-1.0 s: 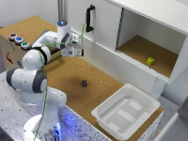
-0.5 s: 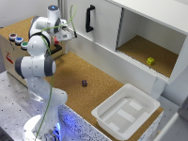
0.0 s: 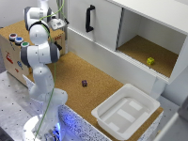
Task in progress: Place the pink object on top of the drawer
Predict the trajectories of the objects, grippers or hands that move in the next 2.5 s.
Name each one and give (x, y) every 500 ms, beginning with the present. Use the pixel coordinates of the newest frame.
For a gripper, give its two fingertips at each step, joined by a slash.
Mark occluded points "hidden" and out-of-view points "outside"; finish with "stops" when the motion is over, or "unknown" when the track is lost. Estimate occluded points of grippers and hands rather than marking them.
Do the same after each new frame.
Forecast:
gripper: (48, 32)/(45, 33) (44, 32)/(41, 34) (44, 31)/(39, 34) (46, 29)/(37, 33) (49, 32)/(39, 34) (54, 40)/(43, 41)

